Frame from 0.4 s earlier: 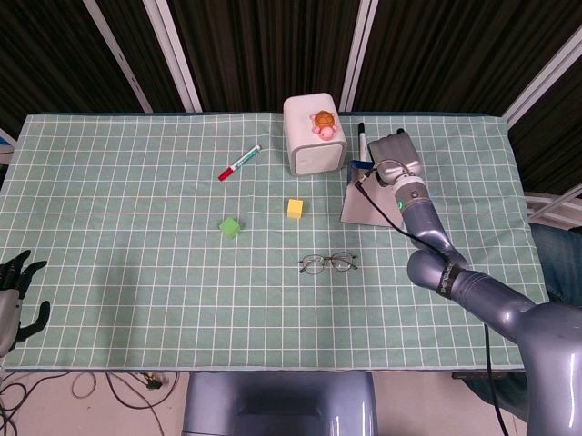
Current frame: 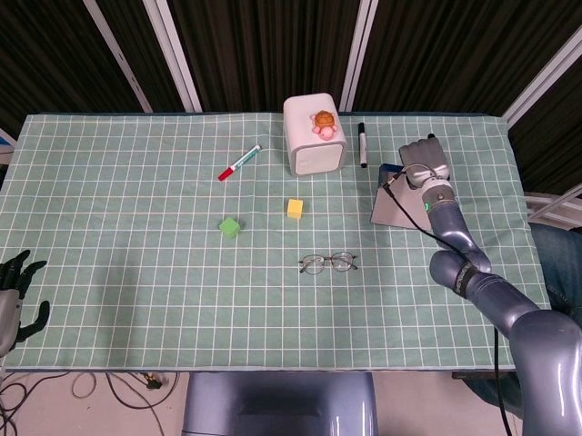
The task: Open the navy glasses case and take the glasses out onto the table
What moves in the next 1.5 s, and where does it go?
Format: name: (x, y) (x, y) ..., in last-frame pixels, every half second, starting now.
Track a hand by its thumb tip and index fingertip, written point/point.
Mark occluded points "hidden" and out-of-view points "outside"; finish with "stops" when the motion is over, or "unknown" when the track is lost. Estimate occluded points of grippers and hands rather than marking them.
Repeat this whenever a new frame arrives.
right robot hand: (408, 183)/(401, 152) (417, 200)/(410, 154) (417, 203)/(411, 151) (452, 249)/(453, 188)

